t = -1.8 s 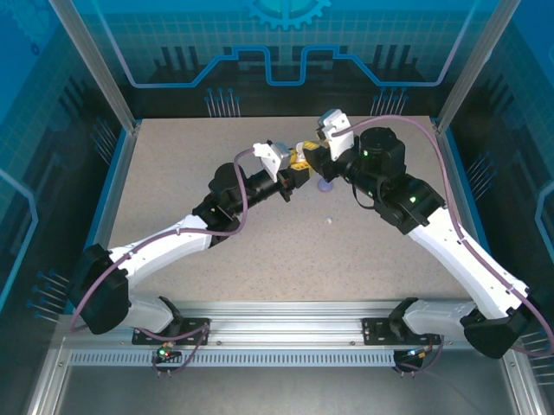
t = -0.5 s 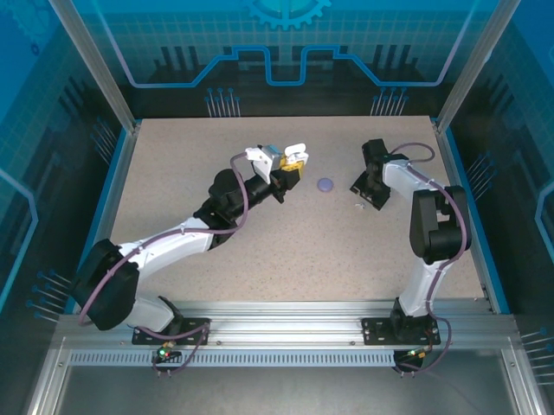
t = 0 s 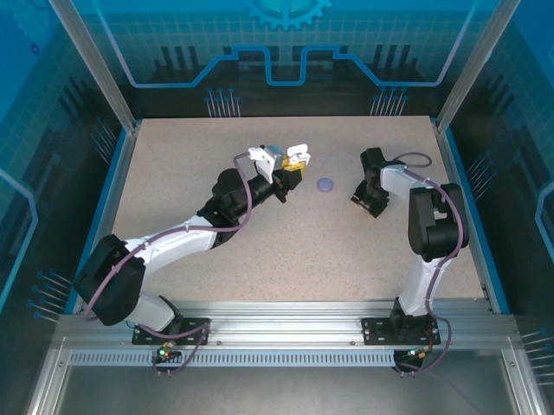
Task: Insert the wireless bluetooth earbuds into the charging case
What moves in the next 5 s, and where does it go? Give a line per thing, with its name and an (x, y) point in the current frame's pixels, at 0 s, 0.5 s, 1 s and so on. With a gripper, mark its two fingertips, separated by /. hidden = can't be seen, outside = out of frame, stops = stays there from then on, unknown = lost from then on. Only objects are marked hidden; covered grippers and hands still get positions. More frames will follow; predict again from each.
white earbud: (359, 206) (360, 206) (359, 206) hidden hidden hidden hidden (329, 224) stops
robot's right gripper: (360, 204)/(370, 212) (362, 206)/(368, 211) (360, 205)/(363, 207) (336, 204)/(339, 204) (325, 215)/(330, 214) (328, 222)/(334, 220) (320, 216)/(335, 214) (324, 222)/(341, 223) (341, 229)/(357, 232) (334, 215)/(350, 221) (329, 217)/(342, 226)

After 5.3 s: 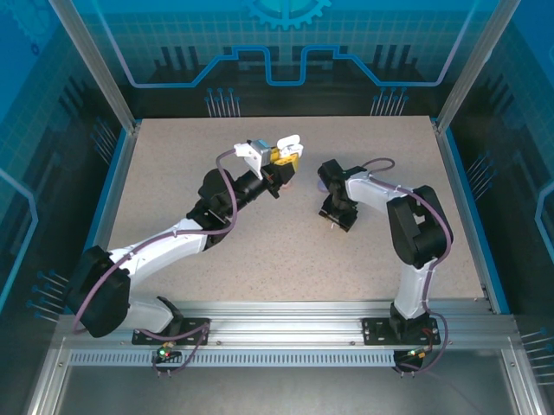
white charging case: (290, 146) (290, 145) (290, 145) (290, 146) (292, 146) (297, 142) (302, 138) (305, 137) stops
white earbud: (287, 150) (287, 150) (287, 150) (287, 151) (288, 151) (293, 147) (298, 143) (302, 142) stops
robot's left gripper: (290, 151)/(295, 155) (290, 150)/(295, 154) (290, 150)/(295, 154) (290, 150)/(295, 154) (291, 151)/(296, 155) (296, 154)/(300, 159) (300, 143)/(305, 149) (307, 138)/(311, 145) stops
robot's right gripper: (329, 219)/(342, 227) (330, 220)/(340, 226) (333, 223)/(340, 226) (334, 222)/(338, 223) (336, 191)/(341, 192) (345, 142)/(351, 144) (337, 118)/(343, 118) (325, 121)/(331, 120) (317, 127)/(323, 126) (318, 131)/(323, 129) (311, 133)/(319, 129)

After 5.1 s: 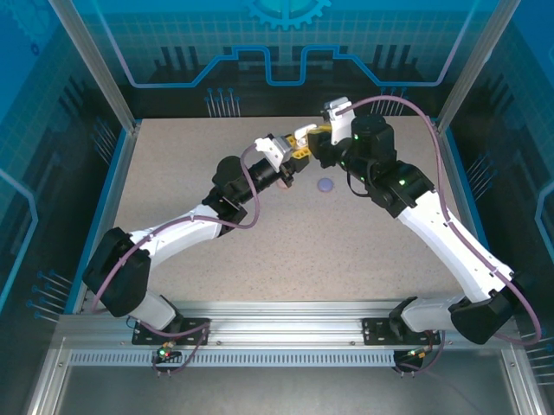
robot's right gripper: (311, 133)/(320, 130) (311, 134)/(327, 129) (313, 129)/(330, 125) (334, 118)/(349, 119) (337, 127)/(340, 128) (328, 125)/(331, 126) (323, 125)/(325, 126) (327, 128)/(329, 129) (329, 129)/(330, 129) (325, 126)/(326, 126) (320, 136)/(321, 136)

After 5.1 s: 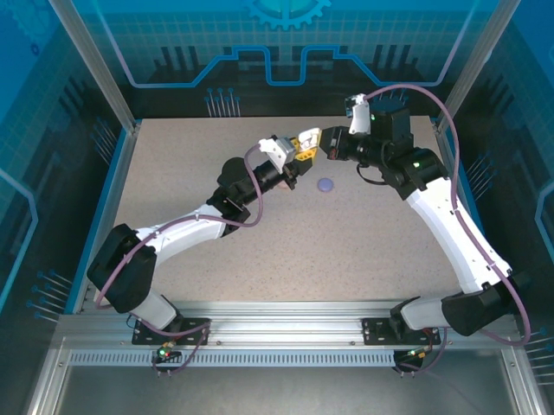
robot's right gripper: (319, 137)/(320, 137) (329, 137)/(331, 137) (317, 132)/(330, 133) (316, 132)/(329, 132) (321, 136)/(333, 136) (326, 137)/(339, 138) (317, 132)/(334, 133) (314, 134)/(330, 136) (323, 136)/(339, 138) (326, 135)/(342, 138) (317, 138)/(333, 140)

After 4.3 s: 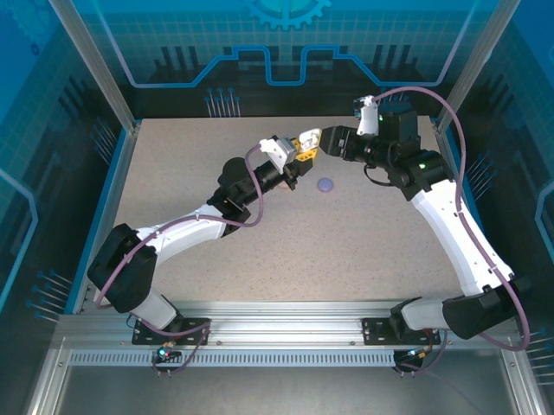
robot's right gripper: (321, 136)/(336, 139) (322, 137)/(338, 139) (315, 140)/(330, 141) (322, 138)/(337, 139) (320, 140)/(329, 140) (319, 136)/(323, 135) (320, 138)/(328, 134) (334, 125)/(342, 126) (336, 145)/(337, 145) (327, 136)/(328, 136) (331, 139)/(332, 139)

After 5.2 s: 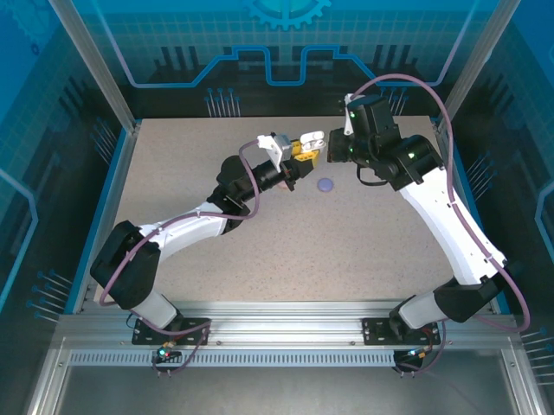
white charging case: (313, 142) (317, 145) (320, 149) (320, 160) (315, 188) (308, 213) stops
robot's left gripper: (313, 146)/(317, 151) (317, 150)/(320, 156) (321, 152)/(324, 158) (321, 151)/(325, 156) (312, 196)/(315, 196) (306, 217)/(311, 214) (276, 221)/(296, 205) (222, 177)/(251, 173) (179, 196)/(210, 195) (176, 193)/(207, 193) (183, 192)/(211, 192)
robot's right gripper: (335, 139)/(335, 139) (341, 104)/(342, 104) (309, 126)/(309, 126) (339, 134)/(342, 135) (361, 177)/(367, 180) (360, 181)/(372, 187) (356, 176)/(384, 190) (378, 187)/(412, 193) (371, 198)/(402, 199) (363, 194)/(393, 193) (363, 192)/(393, 190)

